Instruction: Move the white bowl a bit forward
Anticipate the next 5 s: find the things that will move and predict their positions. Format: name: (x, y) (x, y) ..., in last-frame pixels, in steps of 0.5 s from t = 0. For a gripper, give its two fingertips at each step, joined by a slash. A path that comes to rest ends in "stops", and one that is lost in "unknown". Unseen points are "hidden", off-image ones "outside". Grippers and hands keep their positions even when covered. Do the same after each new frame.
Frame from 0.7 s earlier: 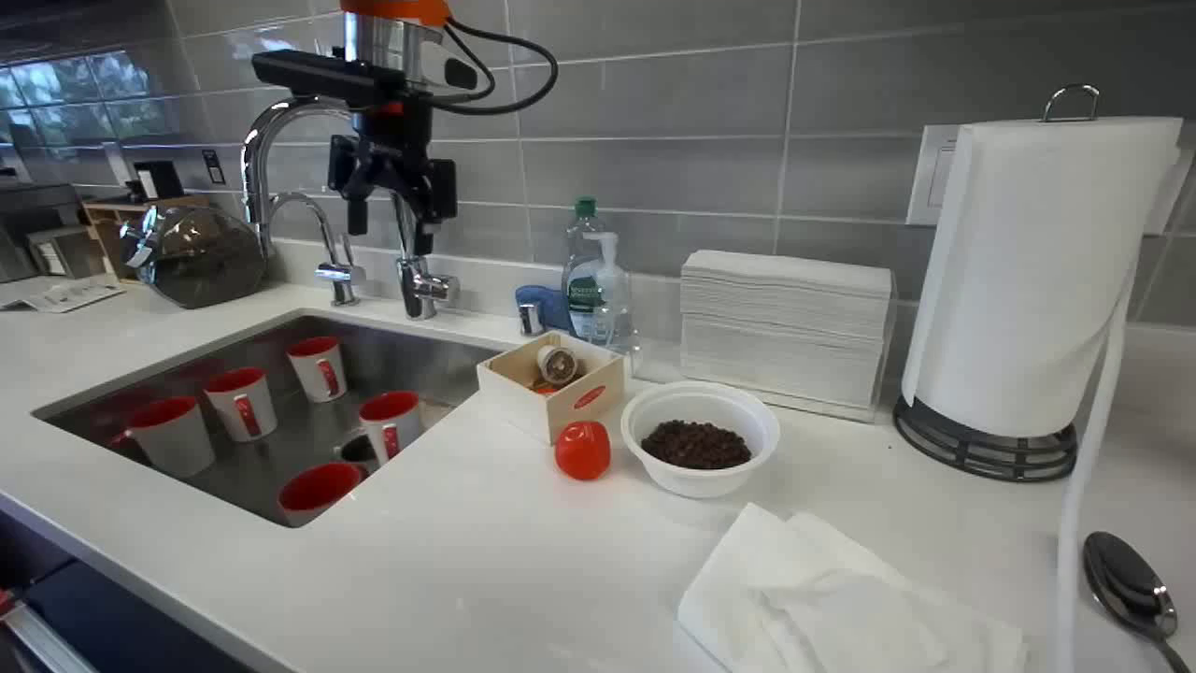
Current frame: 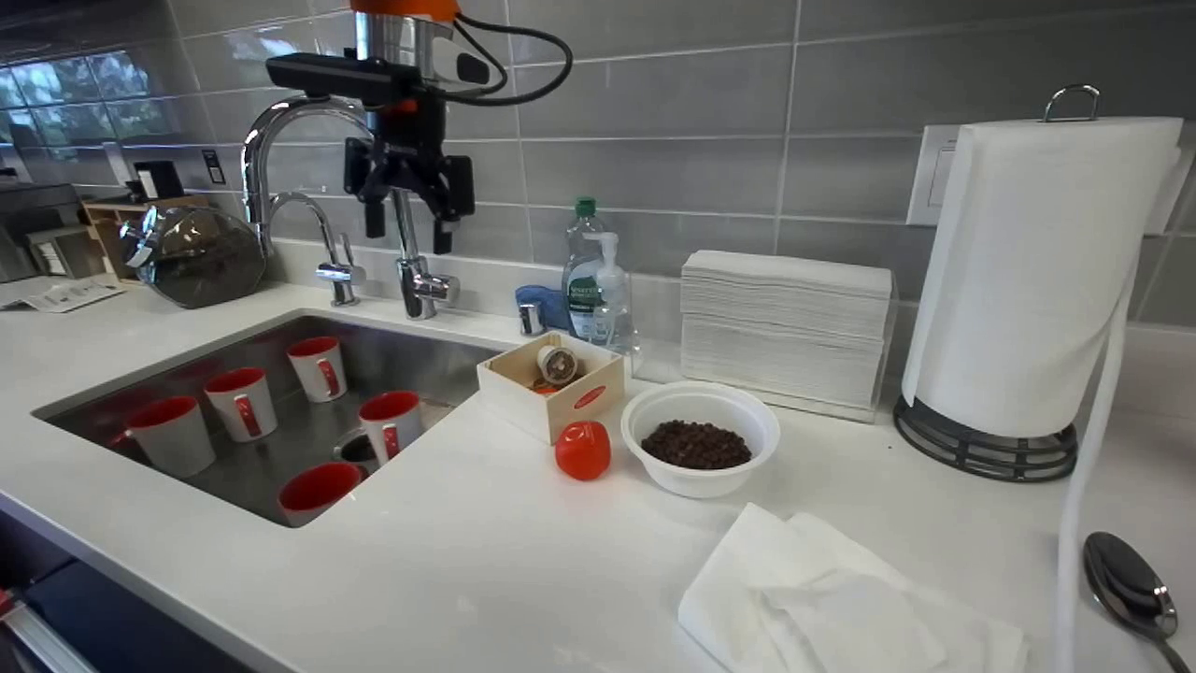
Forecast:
white bowl of coffee beans: (699, 437) (699, 437) (699, 437) (699, 437) (699, 437) (699, 437) (699, 437) (708, 434) (718, 430) (713, 417) (645, 445)
gripper: (444, 253)/(381, 239) (543, 253)/(477, 249) (634, 288)/(565, 287) (692, 351)/(617, 349) (693, 396)/(620, 394) (684, 408)/(614, 408) (670, 426)/(634, 426) (655, 431)/(655, 431) (661, 420)/(661, 420) (656, 409)/(656, 409) (589, 430)/(589, 430)

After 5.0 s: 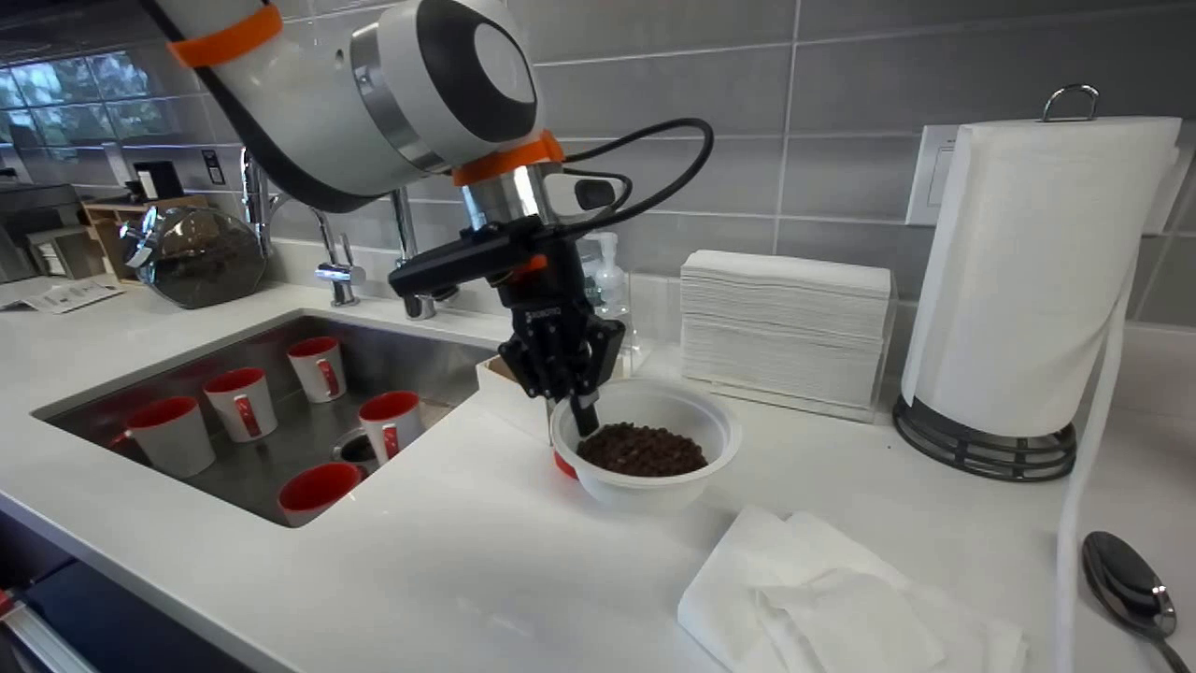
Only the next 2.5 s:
white bowl of coffee beans: (645, 445) (627, 470) (608, 495) (596, 514) stops
gripper: (589, 430)/(589, 430) (553, 440)/(553, 440) (548, 454)/(548, 454) (545, 498)/(545, 498) (560, 508)/(527, 499) (577, 443)/(508, 435)

